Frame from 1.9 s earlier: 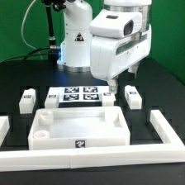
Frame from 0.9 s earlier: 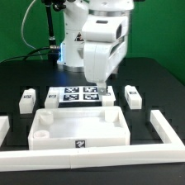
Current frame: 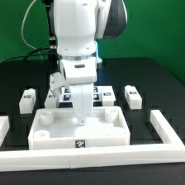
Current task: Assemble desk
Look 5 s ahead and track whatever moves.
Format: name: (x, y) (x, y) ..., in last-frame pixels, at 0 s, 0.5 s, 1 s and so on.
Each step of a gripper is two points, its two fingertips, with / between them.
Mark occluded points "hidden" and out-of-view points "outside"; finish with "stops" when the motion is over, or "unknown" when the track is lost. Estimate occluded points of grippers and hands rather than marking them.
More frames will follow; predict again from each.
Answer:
white square tabletop: (79, 129) (79, 129) (82, 129) (93, 130) (103, 131) (115, 133) stops
gripper: (83, 120)/(80, 108) (80, 122)/(78, 111) (79, 117)/(79, 116) (79, 117)/(79, 116) (104, 120)/(104, 119) (109, 121)/(109, 120) (111, 126)/(108, 116) (111, 128)/(108, 114) (109, 113)/(107, 101) (121, 100)/(131, 89) (126, 97)/(143, 89)

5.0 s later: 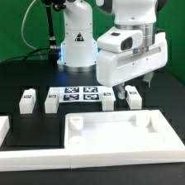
gripper: (126, 97)/(143, 89) (128, 95)/(153, 91) (129, 95)/(154, 93) (129, 97)/(153, 95) (132, 100)/(157, 98) (129, 100)/(153, 98) (133, 100)/(148, 99) (141, 99)/(141, 99) (141, 99)/(141, 99) (130, 97)/(146, 95) (126, 99)/(149, 97)

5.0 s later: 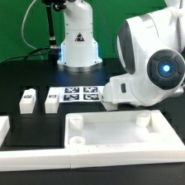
white table leg: (132, 96) (133, 95) (133, 95) (134, 85) (135, 76) (142, 67) (149, 75) (165, 77) (163, 86) (161, 98) (160, 108)
gripper: (126, 99)/(149, 97) (132, 98)/(144, 97) (133, 98)/(143, 97) (133, 93)/(144, 91) (135, 73)/(146, 72) (141, 71)/(153, 70) (146, 60)/(160, 58) (158, 53)/(174, 49) (159, 55)/(175, 52) (154, 76)/(169, 72) (153, 82)/(168, 79)

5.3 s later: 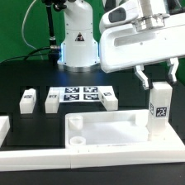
gripper: (153, 87)/(168, 84) (154, 88)/(169, 85) (148, 90)/(174, 84) (144, 91)/(178, 84) (154, 94)/outside (142, 98)/(175, 91) (145, 101)/(180, 94) (153, 99)/(170, 98) (149, 96)/(163, 99) (150, 94)/(160, 100) (142, 95)/(174, 98)

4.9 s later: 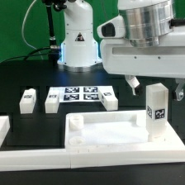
gripper: (142, 95)/(173, 99) (141, 99)/(176, 96) (151, 99)/(173, 97) (152, 98)/(167, 100) (157, 96)/(165, 100) (151, 95)/(180, 100) (148, 97)/(182, 98) (151, 98)/(180, 96) (153, 98)/(169, 99) (157, 97)/(165, 101) (150, 98)/(181, 99)

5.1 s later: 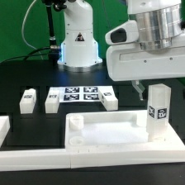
gripper: (150, 99)/(182, 98) (143, 106)/(174, 98) (149, 105)/(167, 101) (148, 103)/(163, 104) (155, 101)/(163, 106) (145, 100)/(170, 106) (139, 103)/(173, 103) (141, 104)/(173, 102) (150, 102)/(165, 104) (159, 101)/(166, 106) (149, 100)/(172, 108)

